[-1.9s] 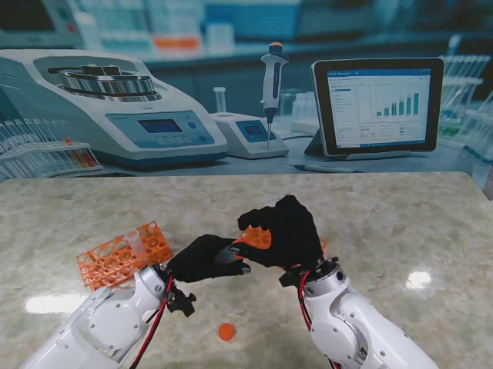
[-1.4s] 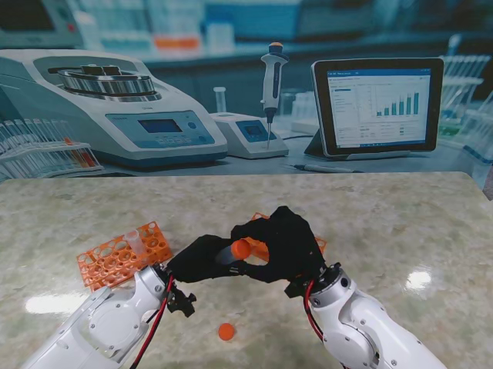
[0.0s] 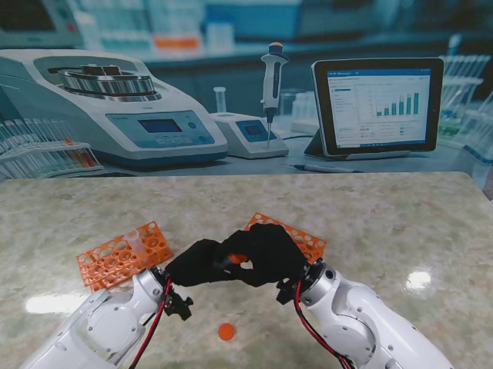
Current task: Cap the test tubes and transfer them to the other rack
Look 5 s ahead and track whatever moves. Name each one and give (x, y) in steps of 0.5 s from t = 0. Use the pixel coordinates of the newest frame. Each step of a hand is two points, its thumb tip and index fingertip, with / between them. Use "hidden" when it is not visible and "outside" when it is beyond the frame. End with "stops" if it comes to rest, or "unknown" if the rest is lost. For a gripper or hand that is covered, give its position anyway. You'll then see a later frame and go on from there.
clear test tube with orange cap: (228, 260) (229, 261) (230, 262) (232, 263) (234, 264) (236, 265) (239, 267) (244, 269) (260, 266) (282, 252) (295, 234)
left black-gloved robot hand: (238, 275)/(235, 250) (238, 277)/(236, 251) (240, 278)/(237, 250) (242, 280)/(241, 249) (243, 281)/(244, 249) (243, 283)/(246, 250) (244, 283)/(252, 250) (244, 279)/(257, 251) (245, 276)/(256, 254) (244, 275)/(254, 256) (243, 275)/(256, 259)
right black-gloved robot hand: (227, 268)/(218, 260) (226, 268)/(217, 263) (227, 269)/(219, 264) (230, 270)/(221, 265) (233, 271)/(223, 267) (235, 273)/(226, 269) (239, 278)/(229, 273) (247, 281)/(237, 279) (262, 277)/(253, 276) (283, 260)/(274, 257) (297, 238)/(289, 235)

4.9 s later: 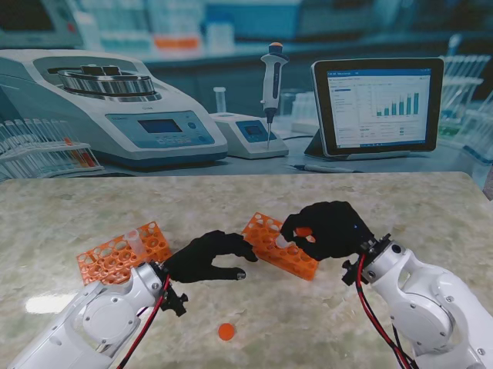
clear test tube with orange cap: (293, 236) (303, 228) (297, 225) (294, 224) (290, 226) (286, 229) (282, 232) stops
right black-gloved robot hand: (296, 240)/(287, 237) (304, 230)/(297, 228) (297, 225)/(290, 223) (294, 224)/(287, 221) (290, 226)/(283, 224) (286, 228)/(279, 226) (281, 231)/(275, 227) (277, 232)/(271, 221) (276, 227)/(272, 212) (279, 237)/(275, 217) (281, 270)/(276, 245)

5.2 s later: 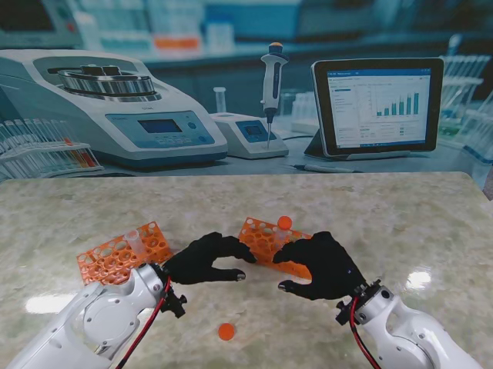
left black-gloved robot hand: (243, 276)/(255, 261) (244, 273)/(256, 257) (223, 258)/(233, 242) (190, 245)/(200, 228) (156, 241)/(163, 218) (138, 249)/(143, 226) (125, 256)/(128, 234) (126, 258)/(129, 232) (127, 260)/(130, 230) (130, 261)/(134, 228) (135, 262)/(139, 226)
right black-gloved robot hand: (280, 286)/(275, 261) (277, 297)/(272, 271) (279, 295)/(274, 268) (281, 295)/(276, 268) (280, 294)/(275, 269) (279, 295)/(274, 269) stops

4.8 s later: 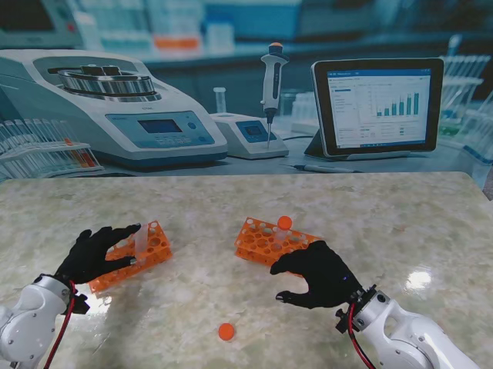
left black-gloved robot hand: (135, 261)/(139, 226) (135, 264)/(139, 227) (137, 266)/(138, 227) (140, 262)/(141, 224) (135, 261)/(137, 226) (130, 260)/(133, 228) (126, 258)/(129, 229) (127, 255)/(128, 226) (131, 248)/(133, 219) (129, 244)/(130, 213) (126, 242)/(124, 213)

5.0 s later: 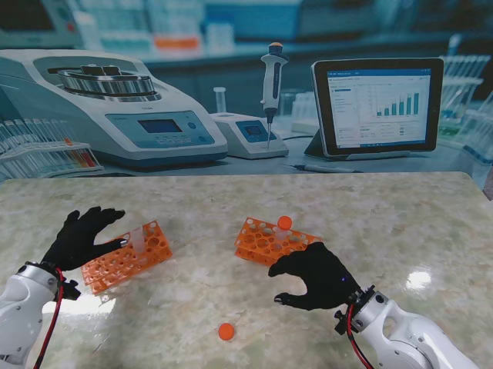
left black-gloved robot hand: (126, 242)/(124, 213) (124, 248)/(122, 221) (131, 253)/(128, 226) (136, 254)/(131, 229) (139, 254)/(134, 229) (142, 253)/(138, 228) (146, 252)/(143, 228) (150, 251)/(148, 228) (153, 250)/(155, 231) (153, 250)/(156, 234) (150, 251)/(153, 237)

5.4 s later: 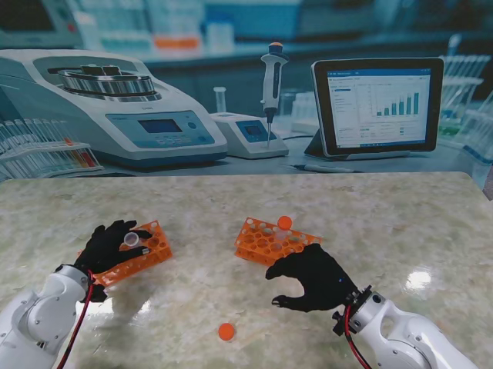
clear uncapped test tube: (136, 247) (137, 242) (140, 237) (155, 232) (179, 226) (201, 224) (211, 226) (215, 231) (217, 234) (220, 237) (221, 238)
left black-gloved robot hand: (148, 251)/(151, 236) (149, 245)/(153, 231) (154, 242)/(158, 228) (171, 239)/(170, 230) (195, 236)/(193, 229) (217, 235)/(216, 227) (228, 239)/(225, 228) (233, 244)/(226, 231) (235, 246)/(229, 234) (236, 248)/(230, 238) (238, 250)/(232, 239)
right black-gloved robot hand: (273, 301)/(267, 278) (273, 301)/(267, 278) (274, 301)/(268, 278) (275, 302)/(269, 278) (276, 302)/(270, 278) (276, 303)/(270, 278) (276, 303)/(270, 278) (274, 304)/(268, 279) (267, 314)/(260, 288) (256, 332)/(246, 304) (240, 351)/(226, 321)

